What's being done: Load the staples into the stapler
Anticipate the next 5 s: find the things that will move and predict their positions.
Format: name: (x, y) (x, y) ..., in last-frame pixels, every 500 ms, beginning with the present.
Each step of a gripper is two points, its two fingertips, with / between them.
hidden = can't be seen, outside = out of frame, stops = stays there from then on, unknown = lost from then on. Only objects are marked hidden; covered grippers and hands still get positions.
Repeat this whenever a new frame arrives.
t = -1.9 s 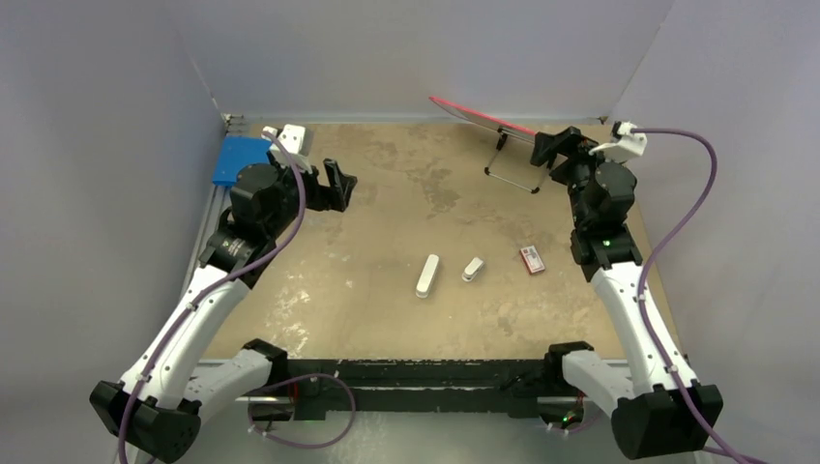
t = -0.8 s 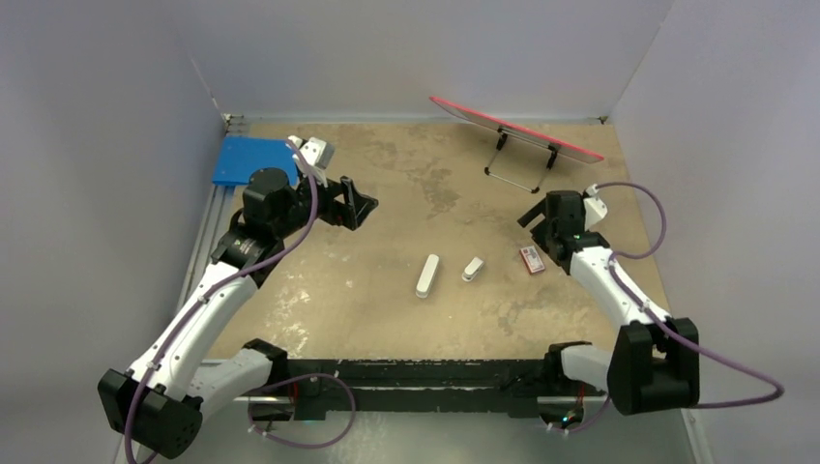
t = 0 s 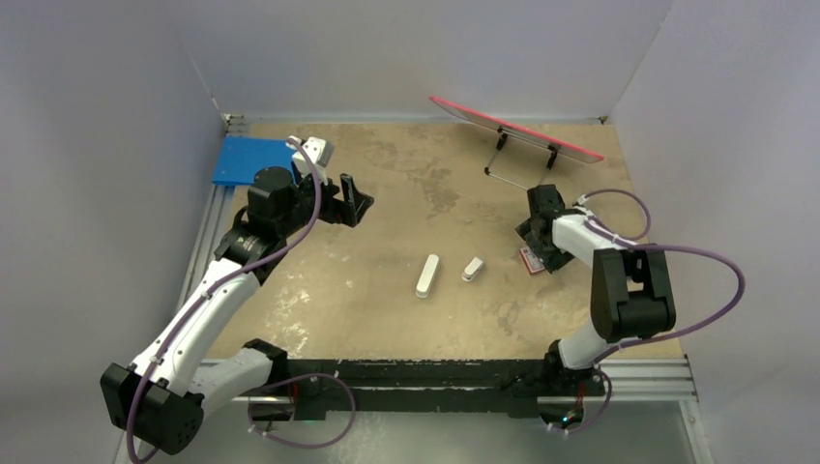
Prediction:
red and white staple box: (532, 260) (532, 260) (524, 258) (464, 224) (409, 234) (397, 245) (396, 247) (396, 247) (396, 247) (396, 249) (393, 255)
robot's left gripper: (341, 187)/(372, 198) (339, 187)/(370, 197) (336, 187)/(368, 197) (331, 192)/(364, 198) (312, 191)/(346, 190) (311, 191)/(345, 190) (313, 192)/(347, 190) (329, 213)/(353, 204) (348, 237)/(360, 229) (353, 241)/(363, 233) (361, 257)/(370, 248)
robot's right gripper: (528, 239)/(549, 265) (527, 243)/(546, 271) (521, 246)/(536, 267) (454, 201)/(475, 216) (395, 228)/(419, 235) (386, 239)/(412, 244) (384, 232)/(414, 230) (391, 238)/(407, 213) (391, 254)/(398, 228) (393, 256)/(397, 240) (391, 261)/(392, 247)

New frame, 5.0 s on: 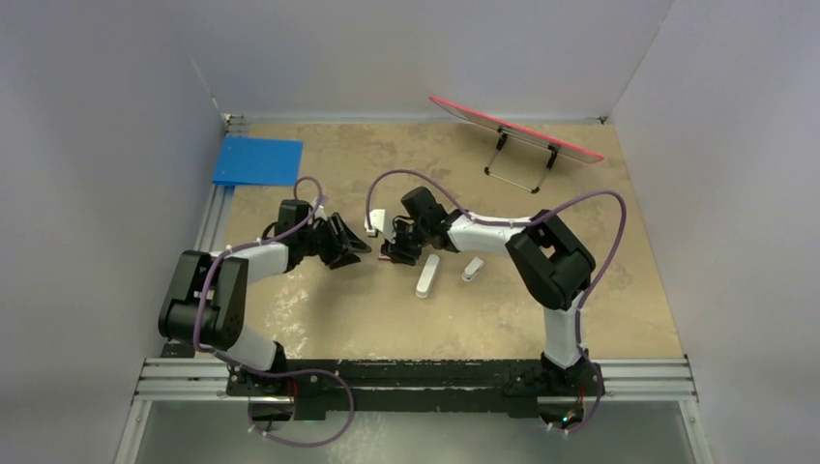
robot's right gripper: (391, 261)/(392, 247) (387, 270)/(387, 255) (382, 270)/(382, 257) (382, 270)/(382, 258) (378, 270)/(378, 257) (365, 277)/(366, 254) (396, 262)/(399, 237) (401, 266)/(401, 243) (400, 266)/(400, 247) stops

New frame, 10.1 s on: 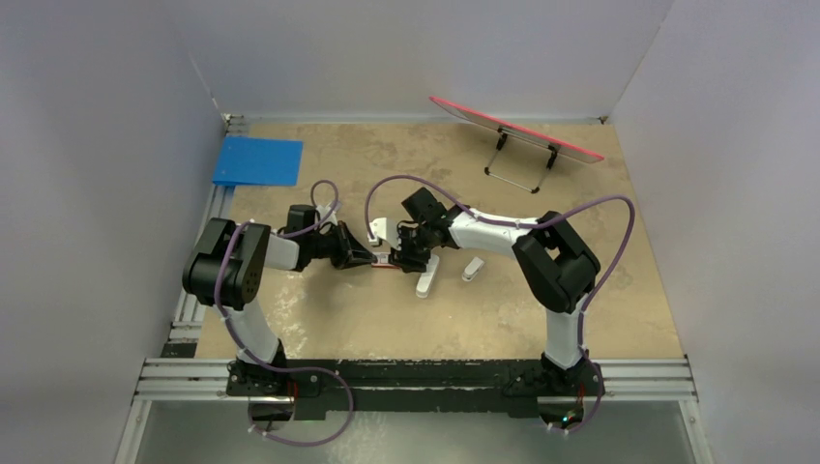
red and white staple box: (386, 260) (386, 260) (379, 257) (373, 256) (365, 254) stops
robot's left gripper: (375, 258)/(376, 257) (375, 258)/(376, 257) (367, 254)/(368, 253) (364, 255)/(364, 255) (349, 254)/(352, 251) (335, 247)/(346, 238) (327, 241)/(339, 233) stops
robot's right gripper: (404, 270)/(404, 253) (403, 267)/(403, 256) (404, 264)/(404, 253) (409, 265)/(409, 254) (413, 265)/(414, 248) (408, 256)/(413, 232) (378, 213)/(388, 203) (383, 257)/(398, 255) (392, 270)/(407, 270) (387, 256)/(415, 256) (385, 237)/(406, 236)

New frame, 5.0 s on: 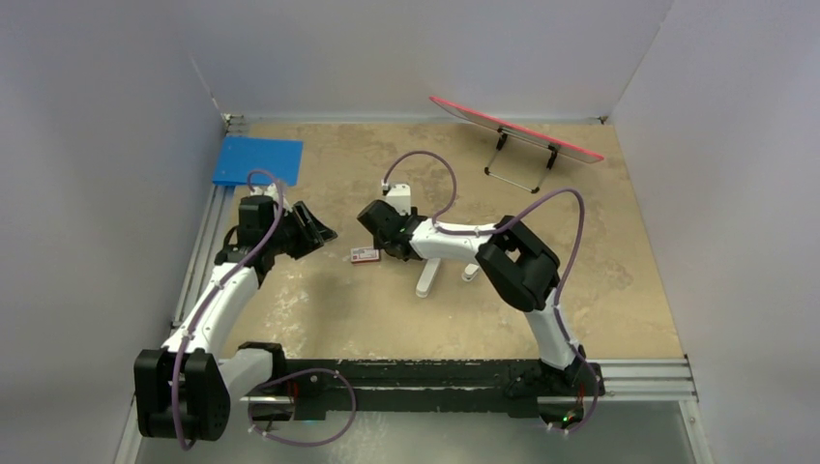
robot's left gripper: (323, 241)/(335, 234) (323, 242)/(336, 234) (330, 244)/(342, 236) (331, 244)/(344, 236) (333, 244)/(345, 236) (334, 243)/(347, 234) (337, 242)/(353, 234) (341, 244)/(357, 237) (358, 259)/(376, 252) (368, 268)/(384, 261) (388, 286)/(401, 282)
robot's right gripper: (385, 237)/(406, 236) (393, 222)/(416, 223) (424, 223)/(438, 224) (418, 224)/(432, 224) (416, 230)/(429, 230) (418, 217)/(444, 219) (416, 275)/(444, 278) (421, 284)/(436, 287) (421, 286)/(438, 288) (424, 286)/(433, 287) (420, 284)/(429, 286)

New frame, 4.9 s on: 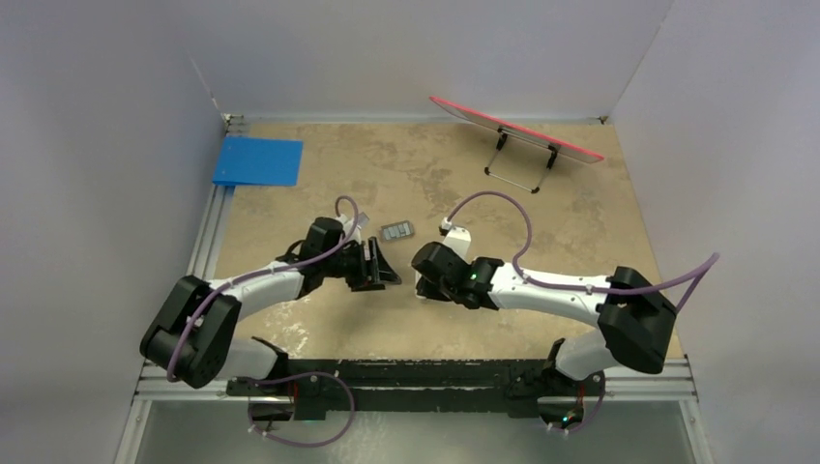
long white stapler: (424, 277) (419, 274) (416, 269) (415, 266) (417, 264) (422, 260) (424, 257) (425, 257) (424, 262) stops
robot's left gripper: (386, 285)/(400, 280) (401, 298)/(411, 294) (409, 294)/(413, 292) (412, 289)/(413, 288) (408, 288)/(410, 288) (413, 291)/(414, 291) stops
robot's right gripper: (420, 285)/(430, 286) (417, 283)/(426, 286) (414, 279)/(423, 281) (418, 274)/(426, 277) (431, 256)/(439, 259) (443, 229)/(451, 232) (441, 223)/(449, 226) (437, 219)/(447, 222) (433, 236)/(454, 242) (415, 251)/(434, 257) (422, 255)/(429, 257)

